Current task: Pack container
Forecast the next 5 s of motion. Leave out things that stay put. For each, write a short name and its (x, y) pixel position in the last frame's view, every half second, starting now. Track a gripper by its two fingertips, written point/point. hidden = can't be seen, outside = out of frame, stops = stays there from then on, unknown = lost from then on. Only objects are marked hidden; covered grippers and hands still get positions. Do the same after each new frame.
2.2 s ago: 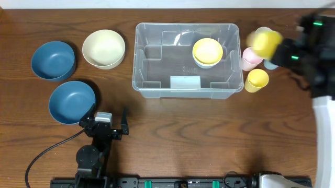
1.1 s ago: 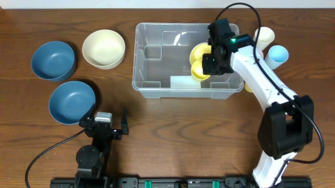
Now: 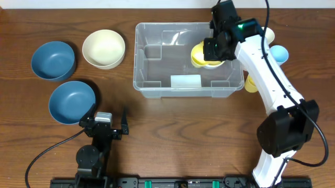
yellow cup: (200, 56) (199, 62) (198, 68) (196, 74) stops
yellow cup: (256, 80) hidden hidden hidden (256, 80) (256, 80) (256, 80) (256, 80) (256, 80) (248, 74) (218, 68)
robot's right gripper: (212, 54)/(212, 54) (209, 66)/(209, 66) (207, 73)/(207, 73) (203, 74)/(213, 73) (224, 59)/(236, 60) (260, 75)/(270, 79) (265, 82)/(272, 86) (264, 82)/(266, 83) (263, 87)/(263, 87) (285, 63)/(285, 63) (223, 54)/(223, 54)

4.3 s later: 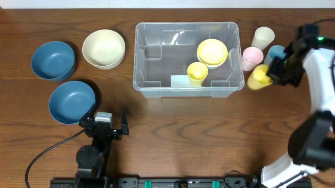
yellow cup: (260, 77) (230, 70) (200, 64) (197, 69) stops
light blue cup: (276, 57) (276, 57) (276, 57) (276, 57) (276, 57) (276, 57) (276, 57) (275, 58) (266, 52) (256, 44) (245, 36)
robot's right gripper: (273, 79)/(273, 79) (249, 51)/(249, 51) (210, 62)/(210, 62) (203, 66)/(211, 66) (202, 61)/(217, 60) (266, 42)/(281, 49) (282, 50)/(295, 58) (279, 61)/(289, 67) (284, 65)/(284, 65) (284, 69)/(284, 69) (268, 36)/(268, 36)

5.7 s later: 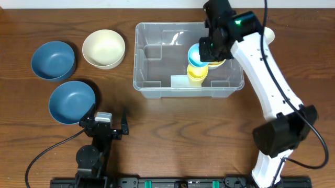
light blue cup: (198, 55) (198, 64) (197, 69) stops
pink cup: hidden hidden (252, 58) (252, 59) (252, 61) (252, 62) (252, 63) (252, 45) (221, 51) (197, 62) (197, 67)
robot's right gripper: (210, 57)/(210, 57) (208, 65)/(208, 65) (210, 64)/(221, 65) (250, 49)/(261, 52) (260, 61)/(269, 64) (261, 64)/(261, 64) (264, 66)/(264, 66) (274, 44)/(274, 44) (219, 49)/(219, 49) (207, 60)/(211, 60) (208, 50)/(223, 51)

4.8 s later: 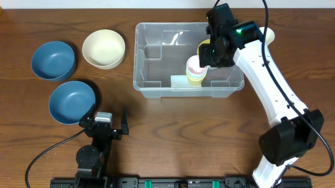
cream cup: (263, 39) (263, 39) (263, 40) (262, 41) (263, 43) (266, 31) (224, 41) (202, 55) (196, 65) stops
robot's right gripper: (202, 61)/(217, 61) (251, 29)/(266, 34) (269, 33)/(281, 40) (266, 42)/(275, 47) (268, 50)/(269, 50) (281, 31)/(281, 31) (217, 43)/(217, 43) (210, 59)/(210, 59) (199, 62)/(216, 63) (201, 55)/(221, 56) (259, 36)/(285, 48)

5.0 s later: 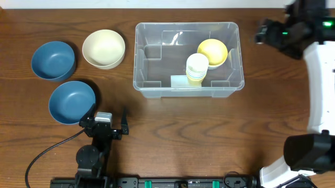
large cream bowl: (104, 49) (104, 49) (104, 49) (104, 49) (104, 49) (104, 49) (104, 49) (102, 51) (99, 54) (97, 56) (95, 37)
robot's left gripper: (96, 104)/(124, 107) (96, 104)/(124, 107) (87, 104)/(115, 102) (67, 63)/(100, 60) (96, 50)/(121, 57) (105, 52)/(126, 63) (105, 55)/(122, 64) (109, 59)/(121, 66) (114, 63)/(114, 63) (114, 61)/(114, 61) (103, 37)/(103, 37)
robot's right gripper: (259, 36)/(285, 48) (308, 49)/(334, 67) (310, 49)/outside stops

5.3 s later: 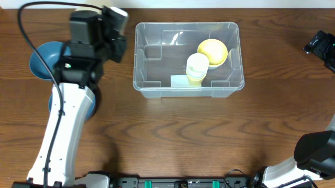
large cream bowl: (94, 25) (128, 38) (162, 50) (165, 54) (167, 60) stops
robot's left gripper: (120, 33)/(121, 34) (160, 45)/(160, 46) (176, 60)/(177, 60) (178, 61)/(178, 61) (173, 48)/(179, 54) (81, 44)/(113, 45) (69, 89)/(96, 81) (86, 99)/(109, 92) (92, 94)/(103, 90) (95, 93)/(102, 91) (100, 99)/(100, 99)

